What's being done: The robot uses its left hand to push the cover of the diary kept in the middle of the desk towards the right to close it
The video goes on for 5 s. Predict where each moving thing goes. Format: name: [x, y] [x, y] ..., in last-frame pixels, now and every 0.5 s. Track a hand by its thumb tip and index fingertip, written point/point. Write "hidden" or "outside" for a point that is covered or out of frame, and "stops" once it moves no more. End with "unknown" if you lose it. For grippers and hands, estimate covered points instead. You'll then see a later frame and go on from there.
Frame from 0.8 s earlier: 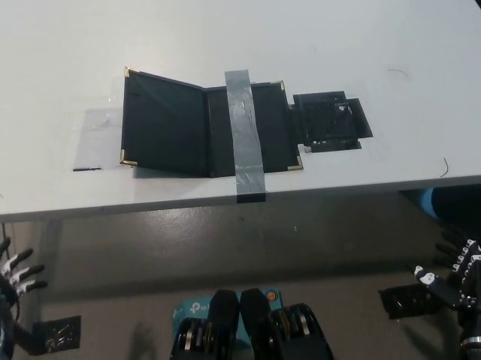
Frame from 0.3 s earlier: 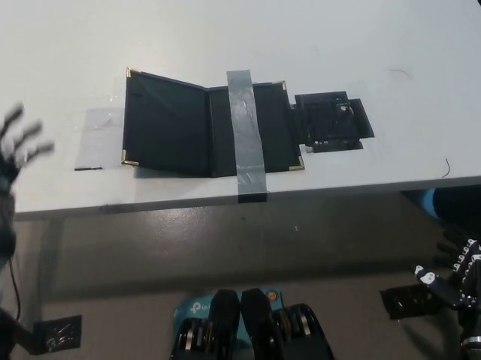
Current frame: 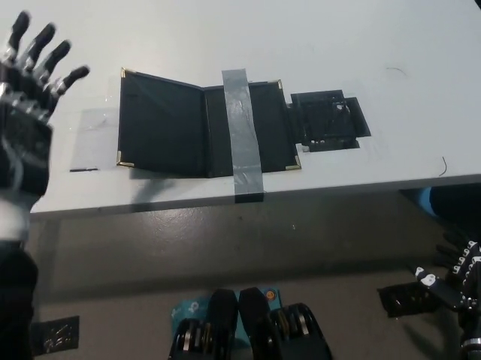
black diary with gold corners: [210, 126] [210, 126] [210, 126] [210, 126] [210, 128] [209, 130] [209, 128] [209, 128] [209, 128] [212, 126] [243, 123]
left robot hand: [0, 41]/[25, 13] [0, 77]/[38, 76] [22, 90]/[56, 98] [57, 90]/[88, 103] [85, 90]/[117, 102] [51, 82]/[77, 84] [1, 43]/[20, 32] [15, 116]/[54, 125] [64, 128]/[102, 136] [80, 133]/[120, 138] [160, 97]/[187, 104]
right robot hand: [410, 267]/[435, 262] [410, 266]/[434, 263] [411, 265]/[434, 262] [410, 261]/[432, 257] [408, 255]/[431, 253] [409, 259]/[433, 257] [410, 261]/[434, 259] [408, 258]/[432, 256] [406, 250]/[430, 250] [408, 242]/[432, 242] [401, 238]/[425, 238]

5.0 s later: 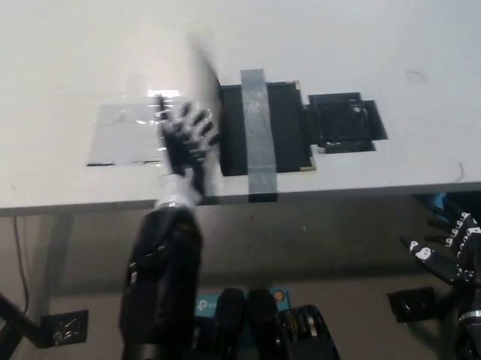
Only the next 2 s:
black diary with gold corners: [243, 123] [249, 127] stops
left robot hand: [160, 97]/[187, 104] [282, 143]/[277, 132] [328, 175]/[308, 143] [315, 140]/[297, 96] [172, 148]/[181, 91]

